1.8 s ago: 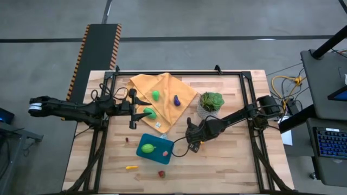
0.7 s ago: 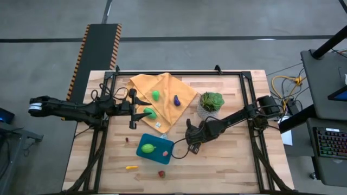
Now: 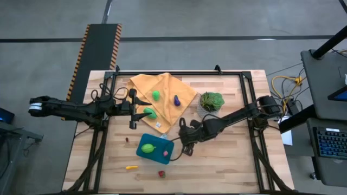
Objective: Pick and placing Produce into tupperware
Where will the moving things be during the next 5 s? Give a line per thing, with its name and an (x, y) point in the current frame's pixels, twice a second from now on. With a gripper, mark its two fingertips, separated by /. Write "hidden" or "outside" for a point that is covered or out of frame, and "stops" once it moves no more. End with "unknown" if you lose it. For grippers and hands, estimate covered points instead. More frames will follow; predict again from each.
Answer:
yellow toy banana: hidden (178, 136) (170, 138) (165, 140) (161, 142) (159, 143) (159, 145) (160, 147) (160, 147) (160, 148) (160, 153)
robot's right gripper: (183, 142)/(185, 138) (177, 142)/(178, 137) (169, 143)/(170, 138) (165, 145)/(165, 140) (161, 146)/(161, 141) (158, 148)/(159, 142) (159, 150)/(159, 145) stops

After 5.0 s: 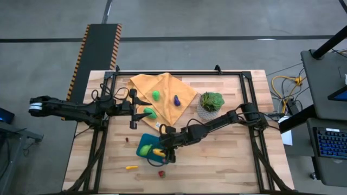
robot's right gripper: (160, 151)/(161, 145) (158, 151)/(158, 144) (152, 155)/(151, 148) (163, 144)/(162, 137) (178, 115)/(180, 109) (174, 100)/(180, 85) (176, 81)/(186, 66) (184, 69)/(194, 57) (185, 98)/(182, 79) (188, 57)/(202, 45) (178, 65)/(190, 55)

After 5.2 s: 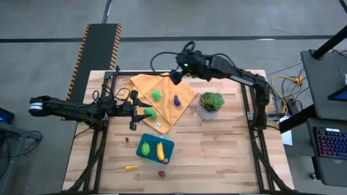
robot's right gripper: (172, 70)/(184, 60) (169, 82)/(178, 75) (173, 94)/(182, 86) (175, 101)/(183, 93) (173, 103)/(181, 95) (173, 106)/(181, 98) stops

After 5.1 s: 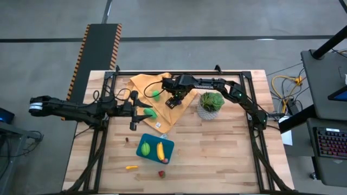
robot's right gripper: (174, 103)/(179, 99) (174, 103)/(179, 98) (175, 103)/(179, 99) (176, 103)/(179, 100) (176, 103)/(179, 100) (177, 103)/(179, 100) (177, 102)/(179, 99) (175, 98)/(177, 95) (170, 97)/(172, 93) (169, 97)/(171, 93) (167, 107)/(169, 102)

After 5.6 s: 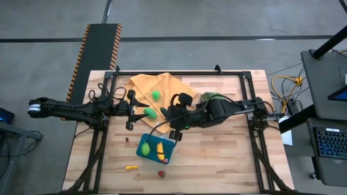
purple toy eggplant: (169, 115) (166, 122) (163, 131) (162, 137) (165, 136) (164, 138) (163, 140) (162, 141) hidden hidden hidden
robot's right gripper: (167, 118)/(169, 113) (159, 130)/(159, 123) (165, 131)/(165, 124) (160, 140)/(159, 134) (169, 138)/(168, 132) (171, 138)/(170, 132) (165, 140)/(165, 135) (158, 145)/(159, 140) (162, 145)/(163, 140) (165, 149)/(166, 145) (165, 149)/(167, 146)

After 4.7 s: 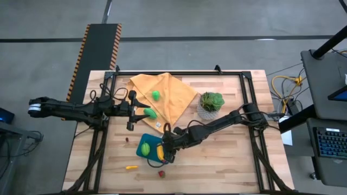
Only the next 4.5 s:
green toy watermelon: (145, 149) (145, 149) (150, 146) (152, 148) stops
robot's right gripper: (165, 149)/(166, 146) (165, 149)/(167, 146) (165, 150)/(167, 147) (165, 150)/(167, 146) (165, 151)/(168, 145) (162, 137)/(164, 130) (174, 149)/(172, 140) (205, 127)/(204, 119) (206, 119)/(206, 111) (202, 117)/(203, 109)

